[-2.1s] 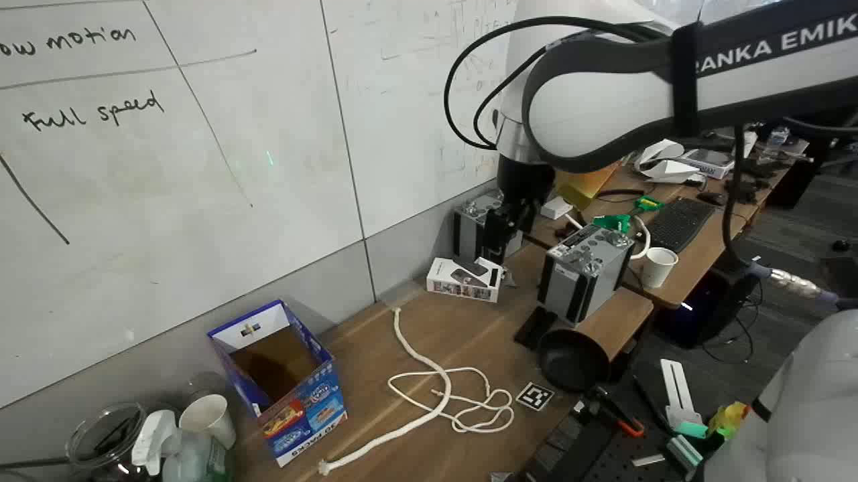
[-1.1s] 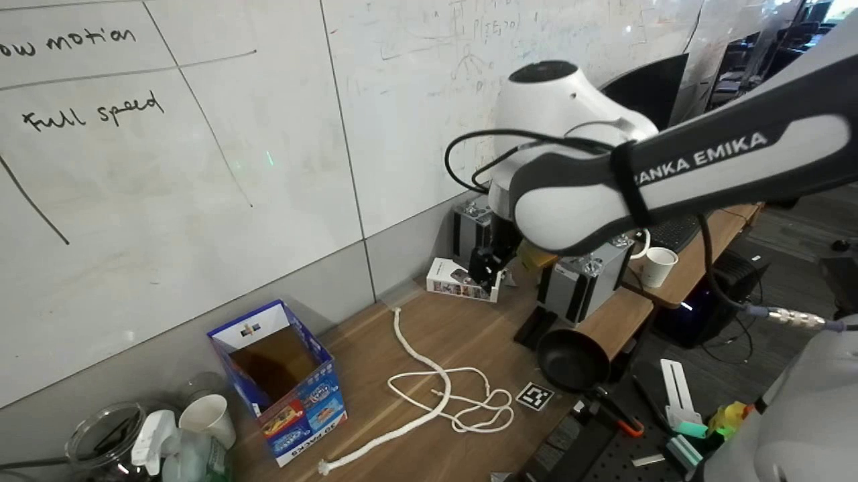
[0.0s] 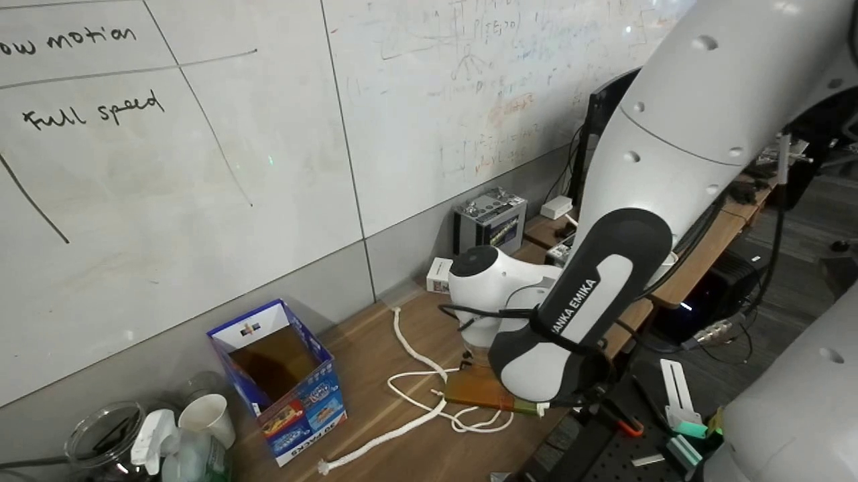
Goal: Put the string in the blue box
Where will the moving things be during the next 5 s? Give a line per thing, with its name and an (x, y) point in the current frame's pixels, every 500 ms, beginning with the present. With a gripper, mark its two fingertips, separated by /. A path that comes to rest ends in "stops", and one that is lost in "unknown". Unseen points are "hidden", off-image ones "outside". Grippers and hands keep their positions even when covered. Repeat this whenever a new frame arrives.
thin white string: (459, 400) (459, 400) (459, 400) (459, 400) (459, 400) (459, 400) (459, 400) (453, 400) (449, 398) (414, 386) (379, 374)
thick white rope: (409, 399) (409, 399) (409, 399) (409, 399) (409, 399) (409, 399) (409, 399) (416, 399) (416, 399) (405, 404) (393, 409)
gripper: (529, 406)/(484, 400) (512, 426)/(471, 412) (494, 425)/(461, 408) (487, 420)/(456, 400) (486, 410)/(458, 388) (489, 413)/(460, 391) (487, 413)/(463, 394) (477, 408)/(469, 401) (470, 406)/(467, 404) (424, 385)/(421, 384) (361, 362)/(358, 360)

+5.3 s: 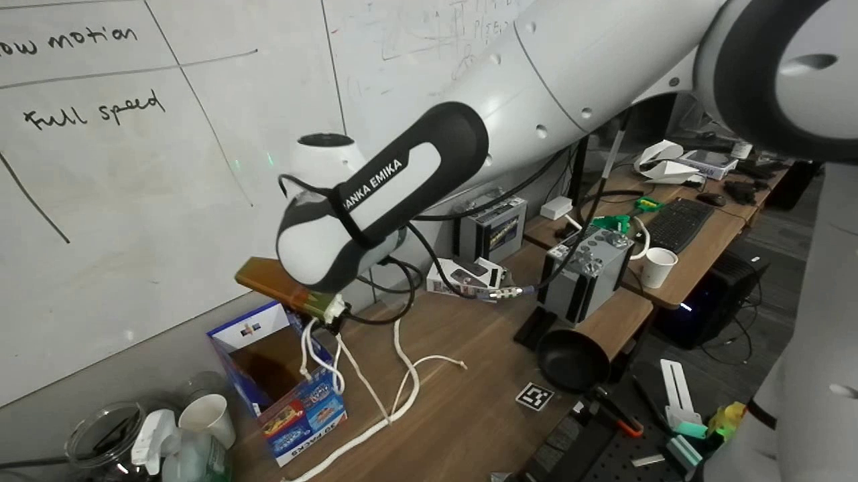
thin white string: (355, 366) (342, 366) (328, 367) (322, 369) (331, 376) stops
gripper: (312, 332)/(309, 331) (253, 283)/(249, 282) (238, 314)/(234, 313) (263, 340)/(260, 339) (276, 338)/(267, 337) (284, 320)/(251, 322) (308, 279)/(264, 294) (340, 255)/(302, 278) (377, 312)/(351, 340) (399, 380)/(389, 416) (418, 377)/(398, 409)

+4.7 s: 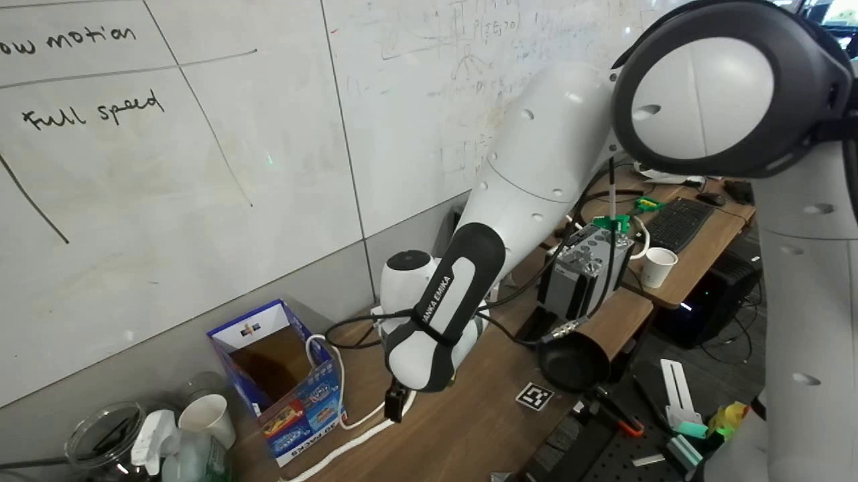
gripper: (408, 384)/(396, 419) (421, 377)/(397, 407) (427, 384)/(396, 405) (434, 385)/(402, 397) (438, 380)/(405, 387) (438, 386)/(405, 389) (435, 388)/(402, 388) (431, 388)/(397, 388) (426, 391)/(392, 391) (427, 391)/(393, 391) (418, 390)/(398, 390)

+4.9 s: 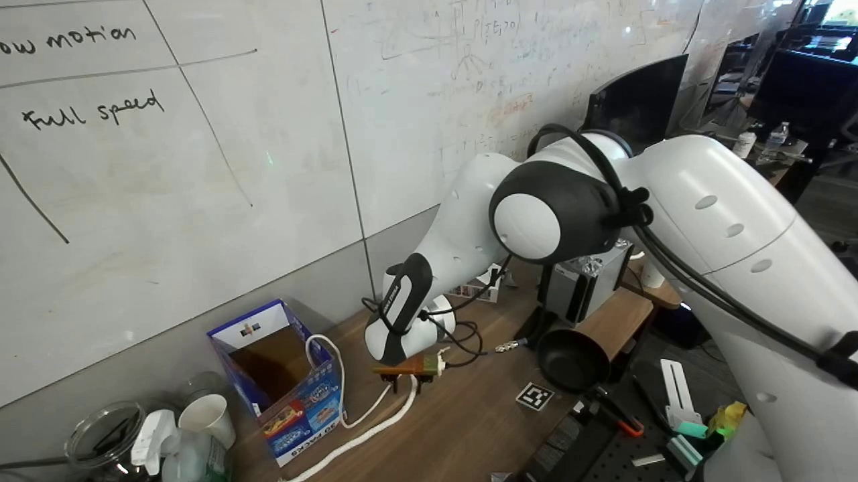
thin white string: (335, 380) (335, 380) (331, 374) (327, 368) stops
thick white rope: (385, 407) (382, 407) (366, 387) (348, 366) (327, 347) (287, 338) (247, 329) (214, 319) (210, 308) (207, 301) (212, 299)
gripper: (419, 391)/(398, 390) (409, 390)/(405, 390) (389, 393)/(384, 394) (345, 358)/(340, 358) (308, 304)/(302, 304) (263, 300)/(256, 300) (209, 287)/(200, 286) (193, 261)/(184, 260) (189, 234)/(180, 233) (177, 242)/(168, 243) (181, 234)/(173, 237)

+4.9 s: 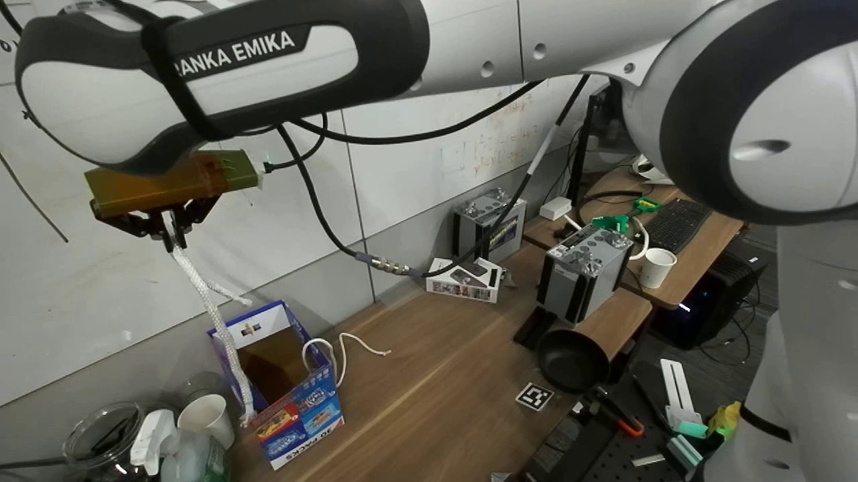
thick white rope: (212, 304) (212, 285) (228, 300) (243, 314) (269, 324) (273, 340) (276, 357) (279, 370) stops
gripper: (182, 242)/(173, 244) (180, 223)/(171, 225) (195, 245)/(187, 248) (217, 261)/(211, 264) (249, 276)/(243, 279) (265, 301)/(259, 304) (284, 316)/(259, 333) (307, 299)/(270, 329) (338, 292)/(298, 311) (356, 307)/(316, 316) (365, 335)/(331, 332)

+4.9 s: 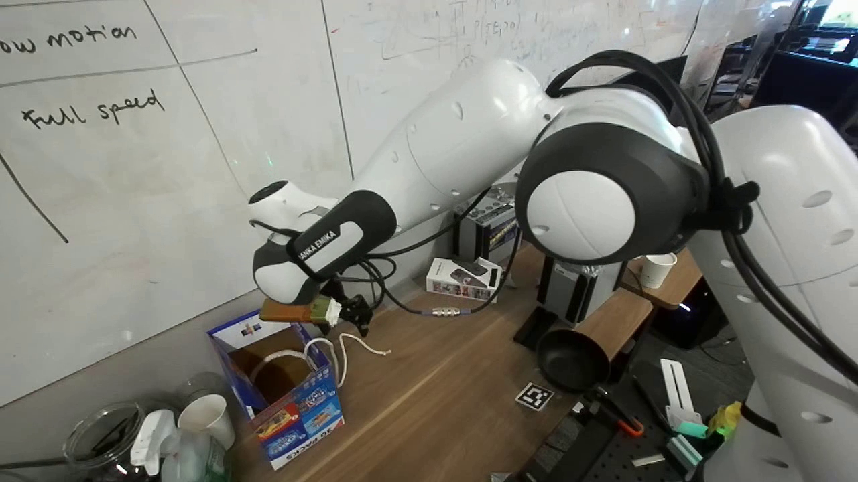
thick white rope: (280, 371) (275, 372) (271, 374) (268, 375) (265, 376) stops
blue cardboard box: (277, 384) (271, 386) (266, 388) (262, 389) stops
gripper: (365, 331)/(330, 331) (350, 354)/(321, 341) (327, 363)/(304, 342) (327, 372)/(307, 348) (317, 371)/(297, 344) (315, 371)/(295, 342) (309, 364)/(289, 334) (309, 362)/(289, 332) (312, 364)/(291, 334) (310, 360)/(300, 345) (303, 352)/(302, 351)

